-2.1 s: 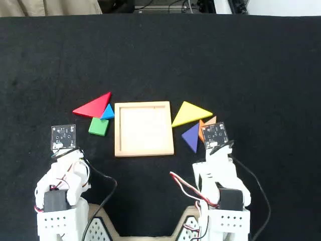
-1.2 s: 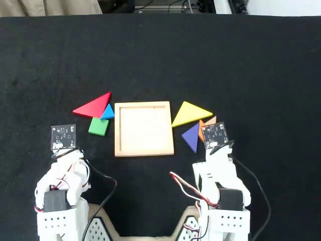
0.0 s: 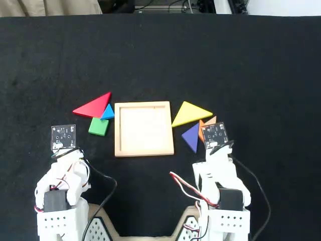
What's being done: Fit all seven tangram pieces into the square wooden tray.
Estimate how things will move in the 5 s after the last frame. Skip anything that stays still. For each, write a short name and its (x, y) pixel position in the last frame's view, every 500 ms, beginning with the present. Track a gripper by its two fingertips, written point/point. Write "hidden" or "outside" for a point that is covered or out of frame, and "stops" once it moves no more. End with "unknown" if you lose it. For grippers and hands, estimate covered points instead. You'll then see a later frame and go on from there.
left gripper: (73, 157)/(77, 156) (70, 138)/(74, 138) (68, 110)/(71, 110) (68, 109)/(71, 109) (64, 111)/(67, 111) (64, 113)/(68, 113) (65, 115)/(68, 115) (73, 112)/(80, 116) (82, 109)/(91, 116) (86, 104)/(98, 112) (89, 99)/(102, 107)
right gripper: (204, 160)/(208, 159) (202, 145)/(206, 144) (191, 117)/(194, 116) (185, 114)/(189, 113) (193, 114)/(197, 113) (195, 117)/(199, 116) (195, 120)/(198, 119) stops

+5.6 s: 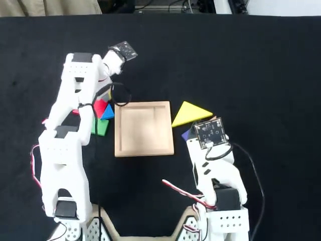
large red triangle: (95, 106) (89, 108) (83, 109) (81, 110) (81, 111) (80, 110) (80, 108) (80, 104) (106, 115) (125, 126) (127, 128)
left gripper: (93, 92)/(108, 100) (83, 92)/(98, 98) (72, 91)/(89, 95) (66, 98)/(88, 99) (65, 108)/(93, 107) (69, 109)/(97, 108) (70, 108)/(96, 107) (70, 103)/(96, 102) (95, 114)/(123, 113) (115, 127)/(141, 124) (116, 128)/(142, 126)

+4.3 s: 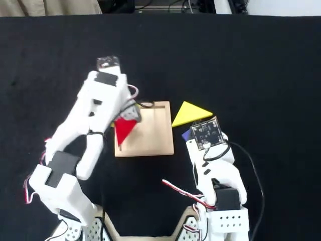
left gripper: (113, 125)/(140, 122) (116, 129)/(143, 127) (116, 126)/(142, 125) (115, 124)/(140, 123) (127, 124)/(152, 127) (138, 128)/(163, 132) (129, 131)/(152, 135) (108, 108)/(134, 109) (80, 98)/(107, 95) (63, 113)/(88, 109) (75, 124)/(100, 122)
right gripper: (193, 123)/(197, 120) (193, 123)/(197, 120) (193, 123)/(197, 120) (193, 123)/(197, 120) (193, 123)/(197, 120) (197, 123)/(201, 120) (198, 123)/(202, 120) (198, 122)/(202, 120) (200, 122)/(204, 120) (200, 121)/(206, 118) (199, 122)/(212, 115)

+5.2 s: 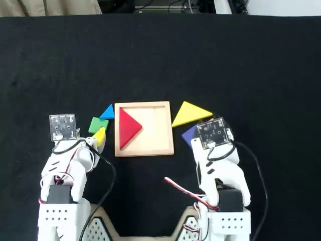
large yellow triangle: (190, 113) (190, 113) (190, 113) (190, 113) (190, 113) (189, 113) (185, 109) (185, 108) (185, 108) (185, 109) (190, 114)
right gripper: (199, 122)/(215, 114) (200, 107)/(220, 99) (197, 114)/(213, 100) (199, 119)/(208, 99) (198, 122)/(202, 101) (196, 121)/(198, 101) (191, 115)/(193, 99) (191, 114)/(190, 98) (191, 114)/(188, 98) (191, 114)/(187, 98) (196, 119)/(193, 104)

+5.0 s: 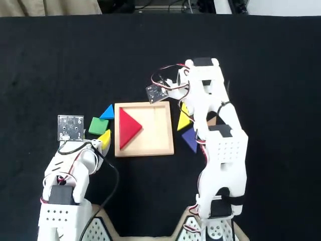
large yellow triangle: (190, 114) (195, 111) (164, 121) (145, 162) (141, 213) (140, 213) (140, 213) (140, 213) (140, 213) (140, 213) (143, 219)
left gripper: (85, 130)/(110, 130) (82, 130)/(106, 129) (62, 130)/(81, 123) (63, 129)/(81, 123) (64, 129)/(83, 122) (51, 134)/(70, 125) (72, 142)/(89, 142) (99, 172)/(112, 182) (126, 193)/(134, 210) (131, 199)/(138, 217) (138, 197)/(143, 215)
right gripper: (196, 119)/(193, 104) (198, 118)/(195, 99) (166, 128)/(163, 109) (151, 134)/(148, 118) (168, 134)/(166, 120) (162, 171)/(162, 157) (191, 140)/(199, 132) (209, 131)/(220, 126) (234, 123)/(245, 121) (250, 120)/(260, 119) (252, 119)/(263, 119)

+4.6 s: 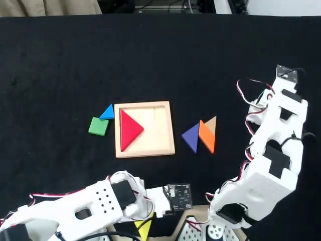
large yellow triangle: (140, 213) (144, 220) (147, 227) (147, 227) hidden hidden hidden (147, 227) hidden hidden hidden
left gripper: (131, 200)/(137, 218) (139, 197)/(144, 214) (147, 193)/(151, 210) (143, 201)/(148, 218) (142, 211)/(145, 228) (143, 220)/(143, 238) (146, 219)/(147, 237) (150, 219)/(152, 239) (145, 222)/(147, 240) (142, 223)/(143, 240) (140, 223)/(141, 240)
right gripper: (252, 119)/(263, 119) (252, 119)/(263, 119) (252, 119)/(263, 119) (252, 119)/(263, 119) (263, 121)/(273, 121) (279, 122)/(289, 125) (286, 121)/(295, 124) (287, 120)/(296, 124) outside outside outside

